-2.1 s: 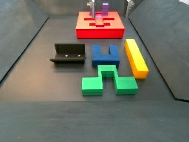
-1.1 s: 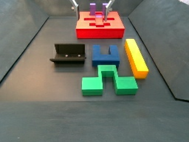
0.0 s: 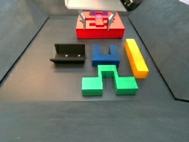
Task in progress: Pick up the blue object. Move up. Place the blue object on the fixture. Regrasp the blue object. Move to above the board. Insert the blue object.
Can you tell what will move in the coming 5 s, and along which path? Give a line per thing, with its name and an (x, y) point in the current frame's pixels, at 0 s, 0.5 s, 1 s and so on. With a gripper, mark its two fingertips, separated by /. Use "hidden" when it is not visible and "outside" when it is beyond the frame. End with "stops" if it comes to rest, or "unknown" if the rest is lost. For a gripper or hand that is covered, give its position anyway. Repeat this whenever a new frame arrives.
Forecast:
gripper: (84, 28)/(106, 29) (83, 32)/(104, 33) (85, 36)/(106, 37) (86, 39)/(107, 40) (87, 41)/(108, 41) (87, 42)/(108, 41) (87, 44)/(107, 44) (86, 45)/(105, 45) (86, 46)/(105, 46) (91, 48)/(110, 48) (91, 48)/(110, 48)

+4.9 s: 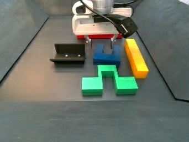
blue U-shaped block: (107, 56) (107, 56) (107, 56) (107, 56) (108, 56) (109, 55) (110, 54) (109, 52) (111, 45) (110, 41) (103, 31)
gripper: (91, 48)/(110, 48) (91, 48)/(110, 48) (91, 48)/(110, 49) (91, 50)/(109, 51) (96, 50)/(105, 51) (97, 51)/(106, 51) (97, 50)/(105, 50) (95, 46)/(103, 47) (97, 40)/(106, 41) (97, 40)/(106, 40) (89, 26)/(99, 26)

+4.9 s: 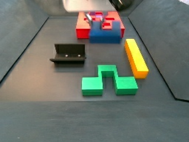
blue U-shaped block: (105, 32) (95, 25) (82, 32) (72, 34) (67, 37) (68, 41) (69, 44) (68, 44) (69, 42) (64, 45) (65, 45)
gripper: (91, 29)/(101, 29) (81, 19)/(91, 20) (69, 20)/(79, 23) (60, 21)/(70, 25) (53, 24)/(64, 27) (54, 31)/(64, 33) (56, 34)/(66, 35) (55, 35)/(64, 36) (55, 34)/(64, 34) (50, 33)/(60, 35) (51, 36)/(61, 37)

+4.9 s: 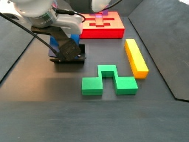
gripper: (51, 35)/(61, 36) (53, 38)/(63, 39) (46, 33)/(68, 34) (41, 16)/(65, 17) (46, 11)/(68, 10) (50, 9)/(70, 6) (54, 8)/(73, 5) (57, 8)/(75, 6) (59, 10)/(77, 9) (56, 10)/(74, 10) (54, 9)/(74, 9)

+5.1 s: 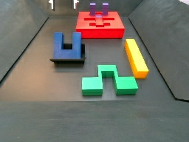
blue U-shaped block: (67, 46) (67, 46) (67, 46) (67, 46) (67, 46) (67, 45) (68, 45) (70, 44) (70, 44) (68, 33) (61, 1)
gripper: (53, 10)/(73, 10) (48, 16)/(69, 16) (45, 29)/(66, 29) (43, 36)/(65, 36) (45, 41)/(66, 40) (47, 44)/(68, 44) (54, 43)/(64, 43) (56, 44)/(65, 43) (56, 44)/(65, 43) (54, 31)/(64, 30) outside

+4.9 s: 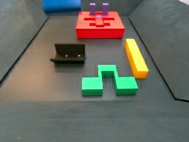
blue U-shaped block: (61, 1) hidden hidden hidden hidden hidden hidden (95, 0) (100, 3) (100, 7) (99, 11)
gripper: outside outside outside outside outside outside outside outside outside (88, 4)/(96, 5) (86, 6)/(94, 7)

